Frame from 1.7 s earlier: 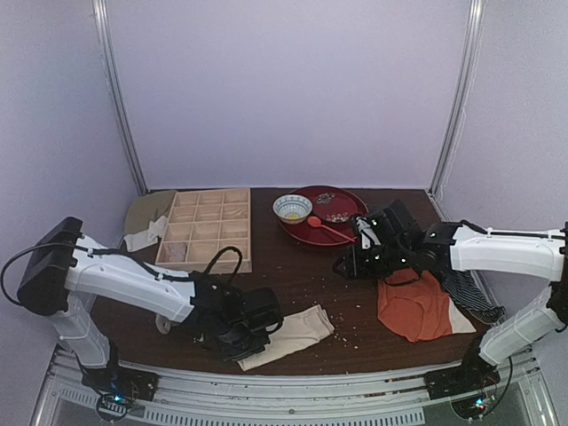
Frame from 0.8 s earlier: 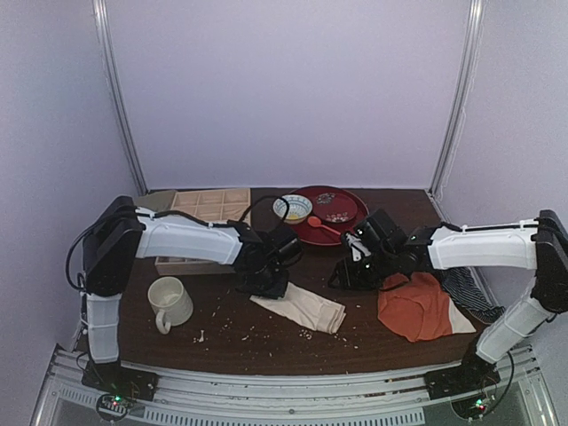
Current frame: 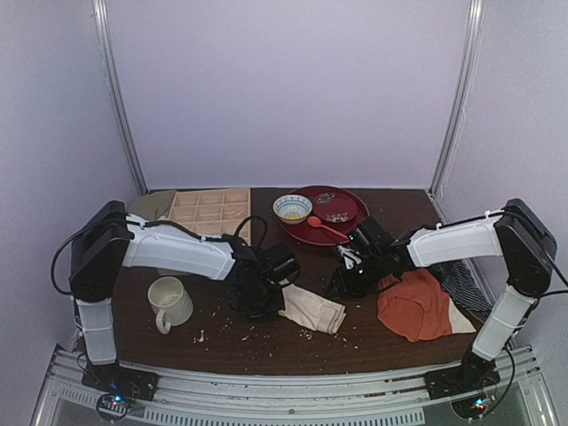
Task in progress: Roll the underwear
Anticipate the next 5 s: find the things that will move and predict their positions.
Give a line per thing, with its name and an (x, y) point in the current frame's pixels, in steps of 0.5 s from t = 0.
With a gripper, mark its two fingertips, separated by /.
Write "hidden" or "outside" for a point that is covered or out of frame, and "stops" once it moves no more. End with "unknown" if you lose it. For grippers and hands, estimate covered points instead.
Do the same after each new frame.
left gripper: (263, 314)/(277, 311) (264, 298)/(277, 296) (269, 275)/(281, 275) (259, 263)/(271, 263) (240, 282)/(251, 280) (236, 292)/(249, 290) (238, 295)/(250, 292) (246, 306)/(258, 301) (263, 327)/(275, 319) (264, 335)/(275, 328) (260, 340)/(271, 333)
right gripper: (327, 292)/(337, 296) (330, 311)/(339, 316) (311, 327)/(320, 331) (308, 311)/(317, 314) (303, 316)/(312, 319) (304, 329)/(313, 332) (307, 335)/(315, 338) (312, 339)/(320, 342) stops

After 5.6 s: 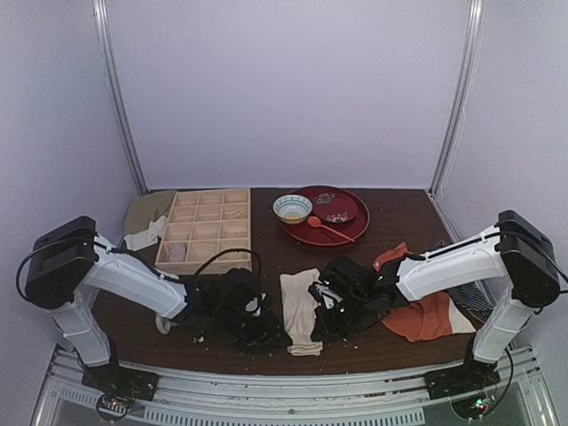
left gripper: (284, 347)/(292, 343) (290, 345)/(298, 340) (287, 348)/(296, 342) (285, 335)/(292, 331) (281, 328)/(287, 325) stops
right gripper: (311, 339)/(319, 342) (311, 339)/(319, 342) (311, 339)/(319, 342) (313, 324)/(328, 331) (310, 333)/(322, 343) (293, 340)/(302, 349) (291, 341)/(298, 350) (289, 342)/(295, 350) (289, 339)/(296, 348) (288, 343)/(291, 352) (288, 343)/(291, 352)

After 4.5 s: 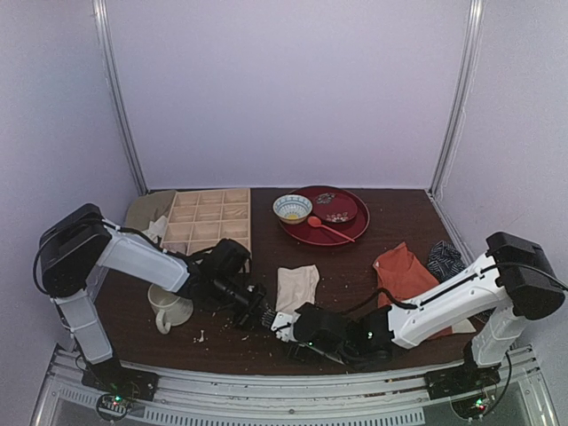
cream folded underwear: (296, 304) (296, 304) (296, 304) (294, 304) (292, 304) (286, 303) (283, 309) stops
left gripper: (278, 328)/(284, 325) (278, 328)/(284, 325) (278, 328)/(284, 325) (276, 326)/(282, 322) (267, 321)/(273, 315) (250, 312)/(256, 304) (235, 305)/(242, 301) (237, 308)/(244, 305) (241, 313)/(248, 310) (250, 319)/(257, 315) (257, 322)/(263, 318)
right gripper: (288, 343)/(291, 352) (288, 343)/(291, 352) (288, 343)/(293, 351) (290, 343)/(296, 351) (286, 337)/(294, 345) (276, 326)/(288, 332) (270, 334)/(278, 336) (270, 332)/(274, 335) (264, 332)/(268, 335) stops

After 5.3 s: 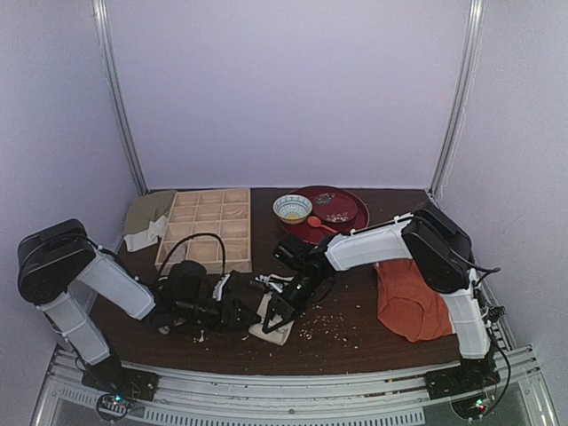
right gripper: (263, 330)/(267, 333) (263, 330)/(267, 333) (263, 330)/(267, 333) (263, 330)/(267, 333) (263, 330)/(267, 333) (262, 329)/(266, 332) (271, 318)/(275, 321) (276, 319)/(281, 323) (275, 323)/(280, 328) (275, 326)/(280, 330) (279, 330)/(285, 334)

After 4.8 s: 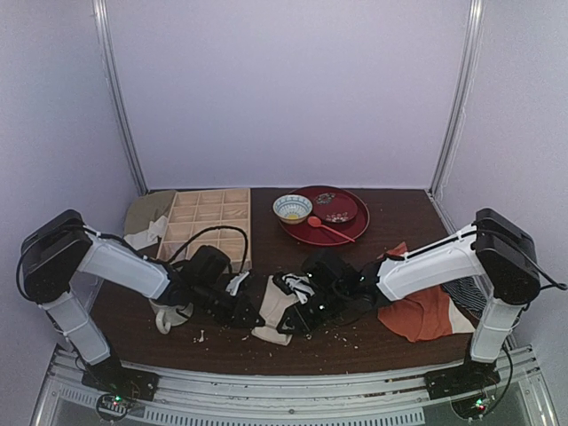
right gripper: (277, 329)/(282, 334) (283, 330)/(290, 335) (284, 331)/(291, 336) (283, 330)/(291, 336) (280, 333)/(289, 340) (276, 339)/(285, 344) (275, 341)/(284, 346) (274, 342)/(283, 348) (274, 342)/(283, 347) (275, 338)/(284, 344) (277, 333)/(286, 339)

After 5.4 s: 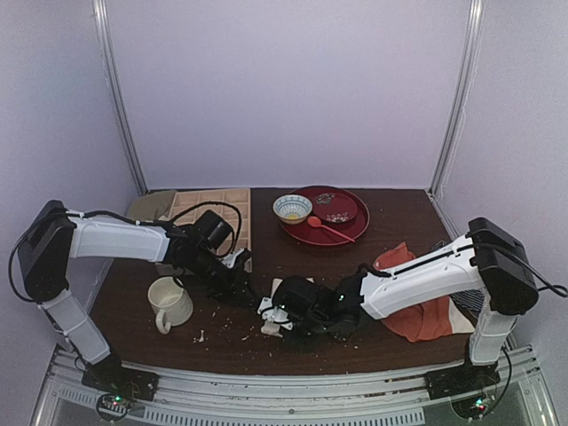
left gripper: (253, 304)/(259, 299) (253, 304)/(259, 299) (253, 304)/(259, 299) (253, 303)/(259, 299) (255, 302)/(261, 297) (257, 300)/(263, 296) (260, 308)/(266, 303) (262, 309)/(268, 304) (262, 303)/(268, 299) (263, 302)/(269, 298) (264, 307)/(271, 303)
right gripper: (279, 330)/(288, 335) (280, 327)/(286, 331) (278, 323)/(283, 327) (275, 323)/(280, 326) (276, 318)/(280, 321) (278, 313)/(281, 317) (279, 311)/(283, 314) stops

